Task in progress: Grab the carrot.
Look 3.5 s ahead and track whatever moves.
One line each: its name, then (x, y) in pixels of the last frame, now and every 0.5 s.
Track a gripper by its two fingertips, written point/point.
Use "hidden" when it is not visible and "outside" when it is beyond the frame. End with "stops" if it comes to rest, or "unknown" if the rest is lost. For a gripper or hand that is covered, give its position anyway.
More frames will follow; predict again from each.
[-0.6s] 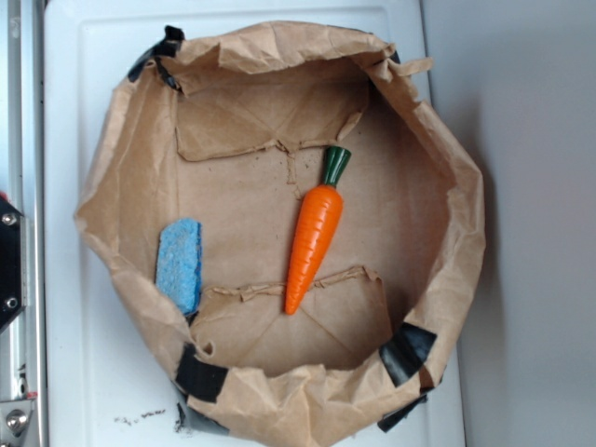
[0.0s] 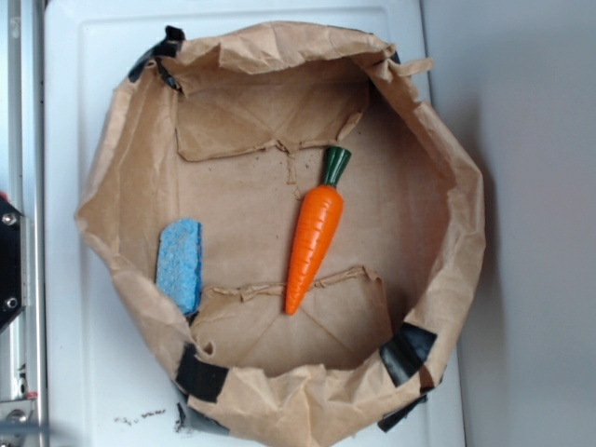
orange toy carrot: (316, 229) (316, 229) (316, 229) (316, 229) (316, 229) (303, 242) (290, 256) (279, 266)
black robot gripper: outside outside (203, 259)/(275, 225) (239, 249)/(308, 213) (300, 233)/(363, 194) (287, 238)/(341, 223) (273, 243)/(319, 252) (263, 248)/(302, 276)

